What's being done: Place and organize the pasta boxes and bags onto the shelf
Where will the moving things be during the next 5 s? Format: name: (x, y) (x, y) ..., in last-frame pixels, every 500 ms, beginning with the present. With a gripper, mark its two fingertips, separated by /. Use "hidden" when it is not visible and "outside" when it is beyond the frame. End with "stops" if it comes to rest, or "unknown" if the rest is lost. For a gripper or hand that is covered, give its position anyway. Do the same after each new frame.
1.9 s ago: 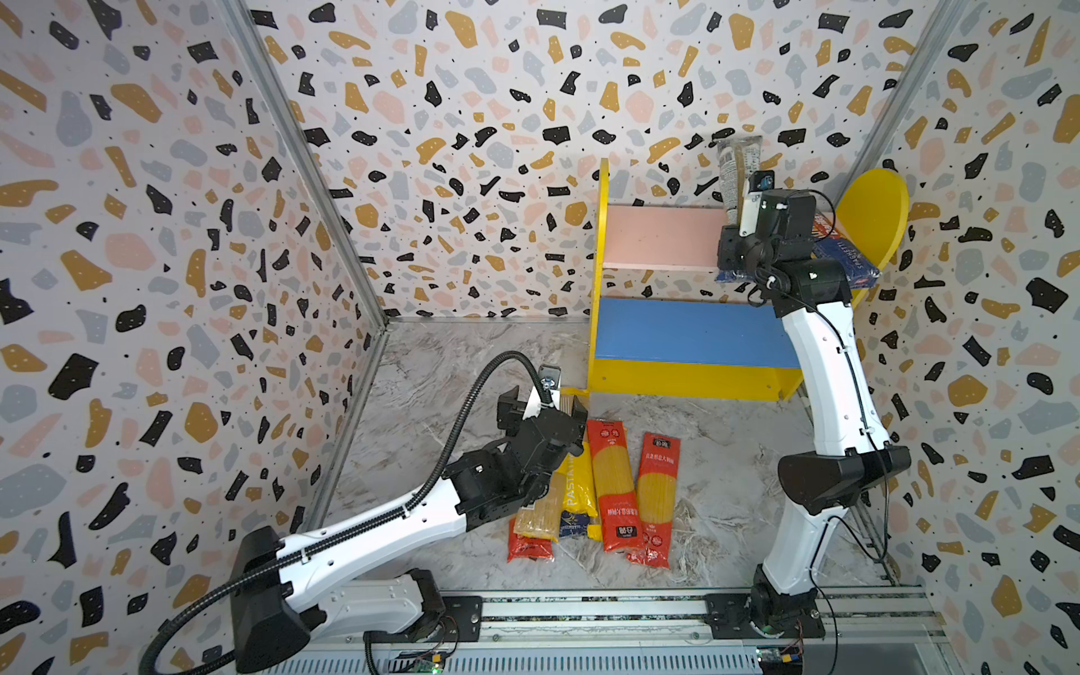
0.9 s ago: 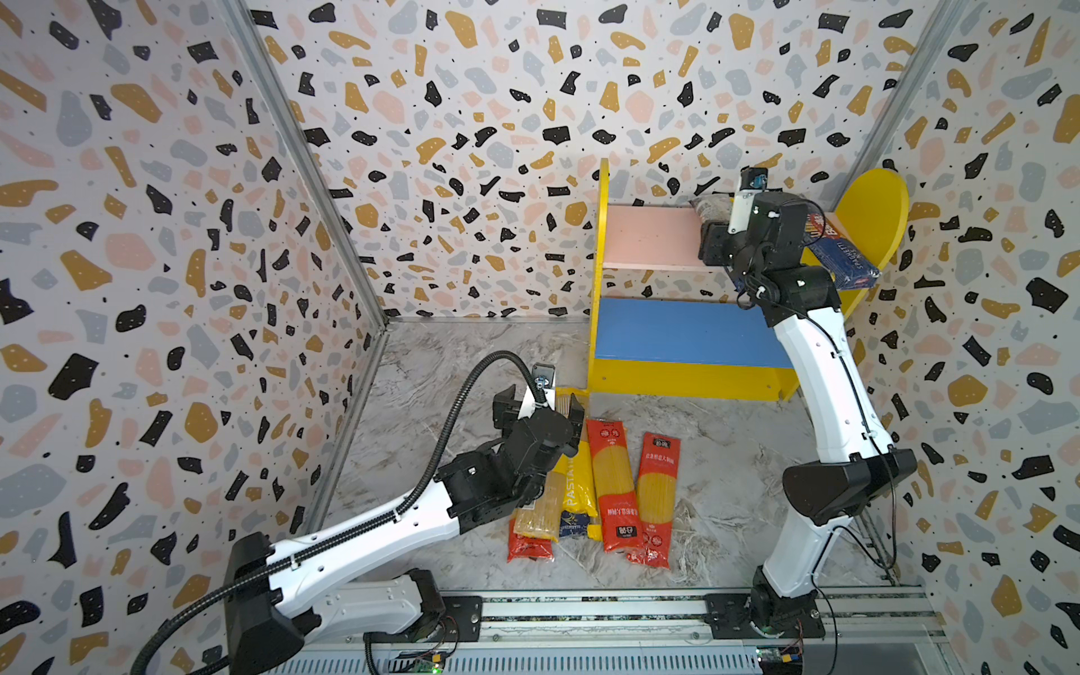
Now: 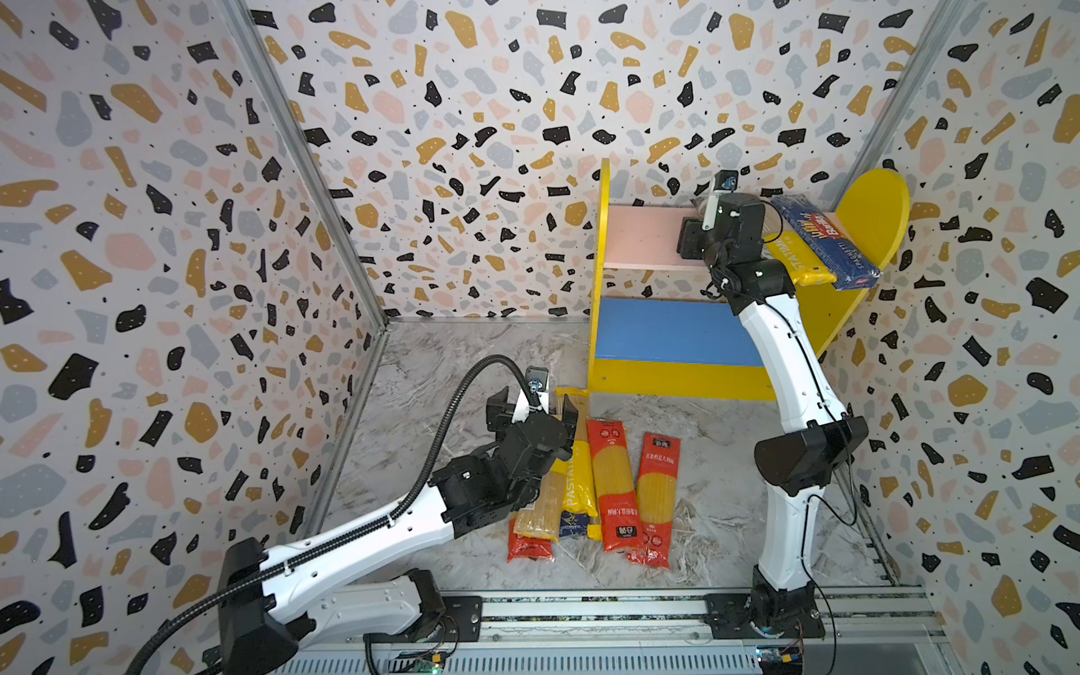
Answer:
red spaghetti bag: (613, 484) (613, 484) (613, 484) (613, 484) (613, 484) (613, 484) (613, 484) (613, 484) (616, 478) (623, 466) (643, 428)
robot's left gripper: (510, 389)/(564, 398) (512, 390)/(565, 398) (505, 396)/(559, 402) (483, 435)/(535, 436) (498, 471)/(545, 475) (504, 474)/(551, 477) (496, 467)/(545, 468) (495, 452)/(545, 454) (490, 443)/(541, 445) (489, 430)/(542, 433) (500, 396)/(558, 403)
robot's right gripper: (687, 222)/(717, 224) (690, 222)/(720, 224) (628, 267)/(675, 258) (625, 394)/(670, 383) (647, 447)/(692, 439) (625, 503)/(666, 490) (599, 520)/(638, 507) (598, 523)/(626, 514) (607, 513)/(622, 508) (622, 503)/(634, 499) (646, 469)/(657, 465)

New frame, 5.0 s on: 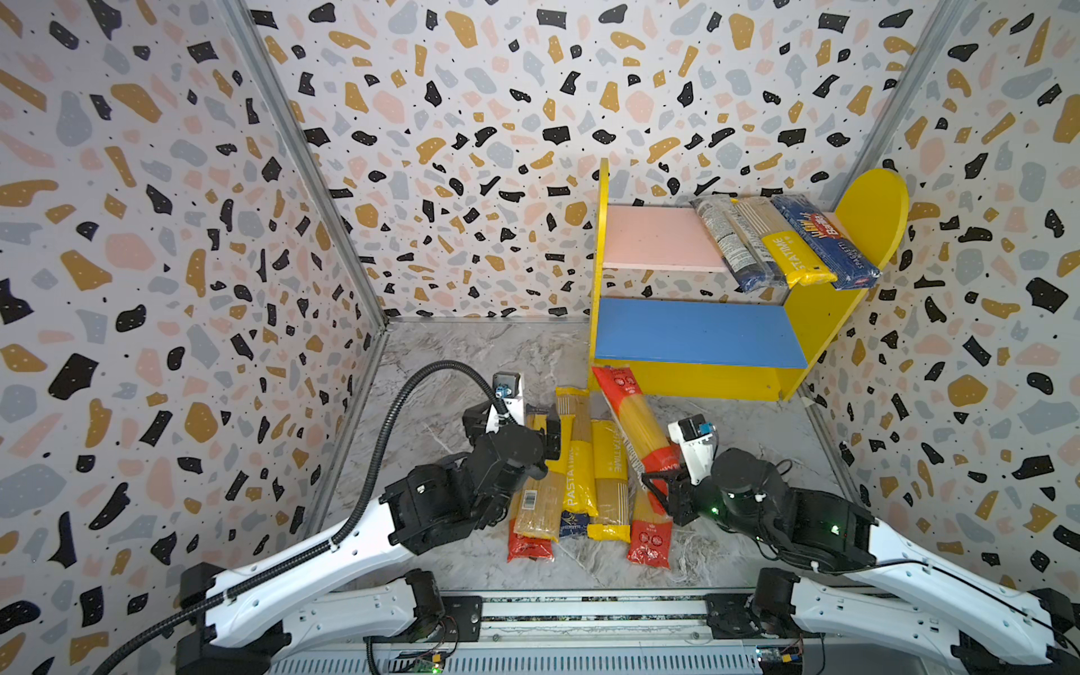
red spaghetti bag: (641, 434) (664, 344) (674, 291) (681, 250) (682, 233) stops
robot's left gripper: (497, 401)/(554, 408) (522, 358)/(583, 371) (525, 358)/(585, 375) (531, 361)/(589, 379) (537, 364)/(594, 382) (529, 366)/(586, 383) (506, 381)/(563, 393) (498, 402)/(553, 409) (492, 417)/(542, 416) (476, 427)/(525, 419) (468, 435)/(517, 425)
robot's right gripper: (644, 474)/(655, 469) (665, 395)/(679, 389) (680, 263)/(698, 261) (680, 244)/(696, 244) (682, 230)/(709, 230) (682, 231)/(722, 231) (639, 345)/(682, 332) (618, 472)/(655, 459) (616, 471)/(653, 460) (607, 478)/(642, 464) (606, 480)/(641, 467)

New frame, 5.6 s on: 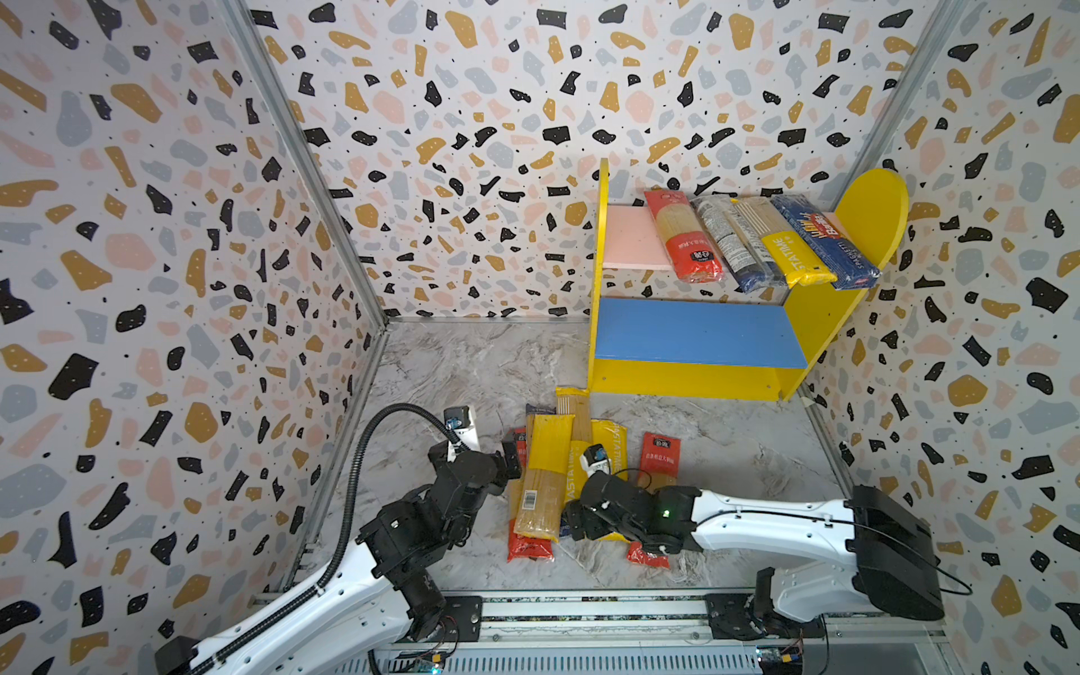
yellow spaghetti bag: (545, 476) (545, 476) (556, 474) (569, 471) (583, 468) (613, 434) (647, 393) (659, 289) (669, 184) (664, 193) (652, 187)
robot's left gripper: (461, 437)/(512, 432) (425, 431)/(476, 421) (417, 436)/(470, 427) (412, 437)/(466, 429) (421, 433)/(475, 425) (449, 419)/(503, 411) (468, 405)/(521, 398) (481, 404)/(533, 400) (476, 403)/(529, 400) stops
robot's right gripper: (564, 511)/(603, 496) (519, 504)/(562, 492) (519, 504)/(561, 495) (538, 494)/(556, 491) (581, 495)/(598, 493) (610, 485)/(625, 481) (647, 430)/(663, 423) (631, 327)/(653, 322) (652, 222)/(674, 221) (642, 228)/(661, 230) (636, 219)/(654, 220)

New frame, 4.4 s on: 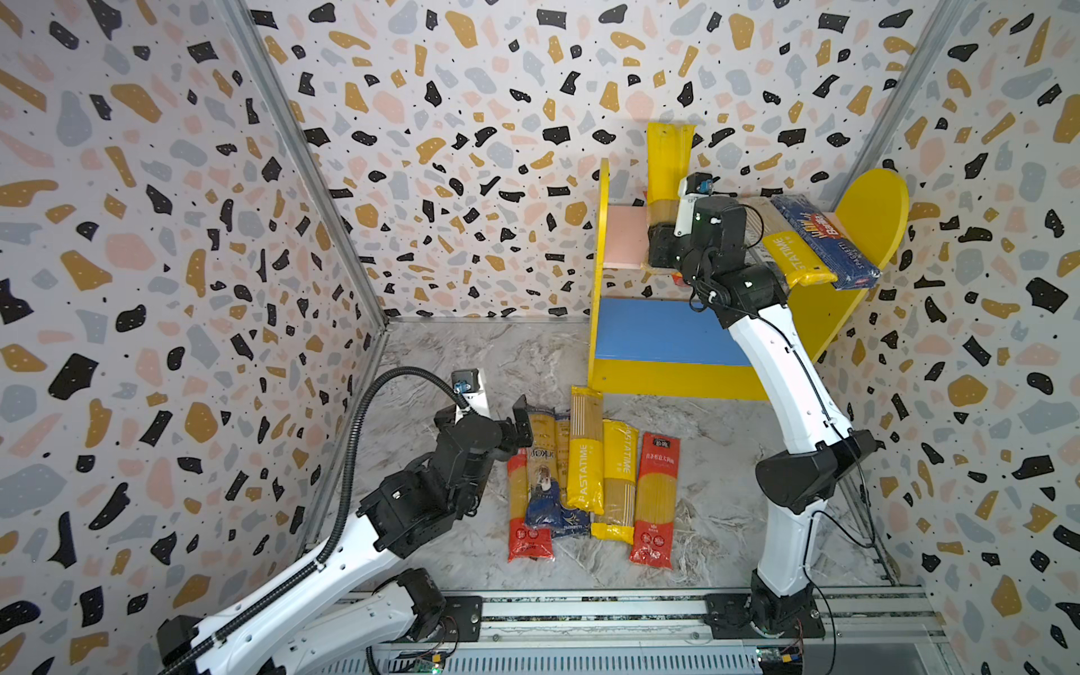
yellow spaghetti bag: (667, 194) (653, 187) (648, 187) (646, 188) (638, 197) (633, 212) (628, 227) stops
robot's left gripper: (470, 401)/(524, 399) (469, 401)/(523, 399) (468, 401)/(522, 400) (469, 401)/(523, 399) (466, 403)/(520, 401) (463, 405)/(518, 403) (467, 407)/(520, 406) (464, 407)/(518, 404) (489, 409)/(538, 404) (528, 397)/(572, 394) (556, 394)/(601, 393)
robot's right gripper: (648, 228)/(666, 229) (638, 220)/(656, 222) (631, 220)/(648, 222) (629, 221)/(646, 223) (620, 227)/(641, 229) (615, 209)/(651, 212) (605, 262)/(647, 256) (608, 440)/(642, 430) (612, 465)/(645, 455) (616, 466)/(649, 455) (638, 461)/(673, 452)

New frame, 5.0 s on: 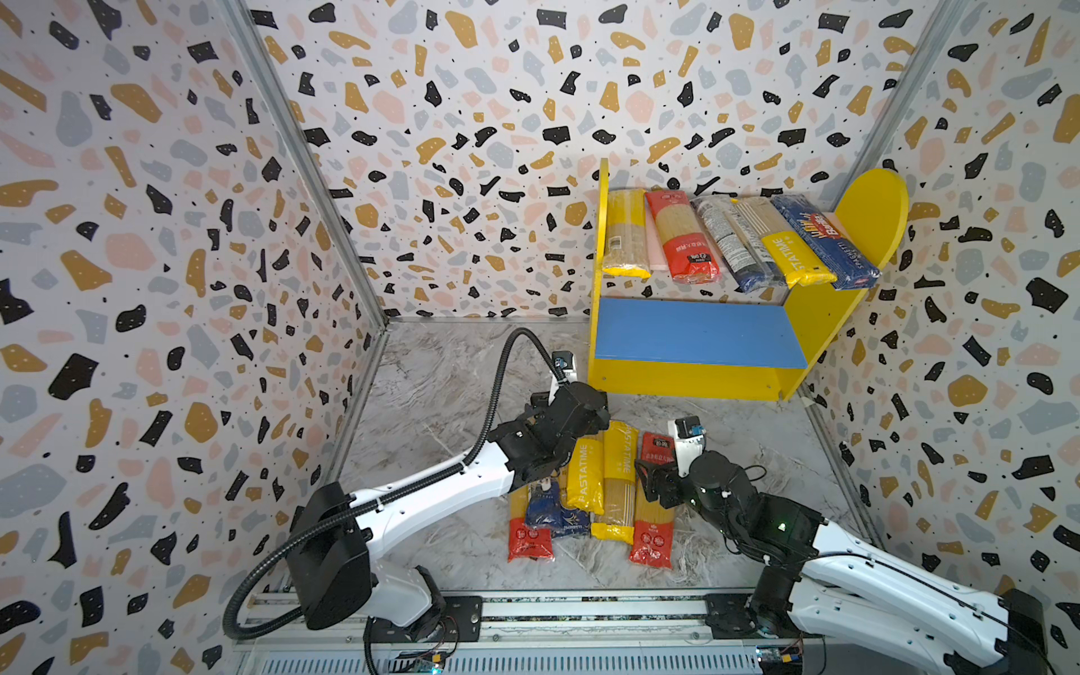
robot's left gripper: (556, 393)/(600, 393) (556, 398)/(602, 399) (512, 457)/(555, 458) (508, 459)/(552, 459) (508, 440)/(555, 440) (521, 407)/(571, 409) (530, 384)/(582, 389) (533, 385)/(585, 392) (526, 387)/(578, 393) (525, 387)/(577, 392) (519, 392)/(571, 397)
robot's right gripper: (637, 461)/(672, 452) (651, 460)/(688, 455) (649, 454)/(686, 453) (631, 458)/(668, 457) (644, 381)/(685, 380) (654, 297)/(705, 293) (669, 206)/(721, 204) (672, 199)/(724, 196) (663, 232)/(706, 228) (662, 231)/(701, 232) (647, 232)/(686, 233)

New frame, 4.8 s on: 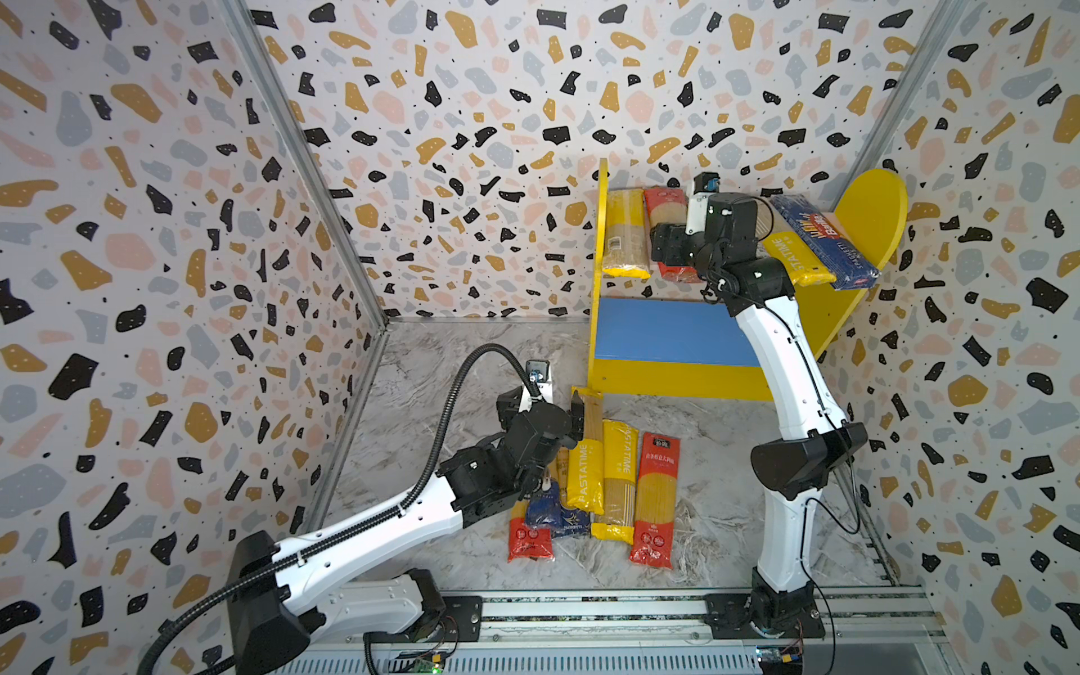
robot's left gripper: (523, 389)/(574, 394) (511, 392)/(563, 395) (508, 393)/(559, 396) (511, 393)/(561, 396) (508, 392)/(559, 395) (504, 391)/(555, 392) (507, 392)/(557, 394) (509, 391)/(559, 394) (498, 392)/(549, 392) (480, 403)/(532, 402) (478, 431)/(526, 429)
robot's right gripper: (648, 232)/(686, 233) (638, 230)/(675, 230) (647, 231)/(686, 231) (672, 225)/(711, 228) (666, 221)/(704, 225) (669, 214)/(707, 221) (689, 211)/(728, 220) (692, 212)/(731, 218) (691, 223)/(736, 224) (640, 366)/(682, 360) (635, 444)/(675, 439)

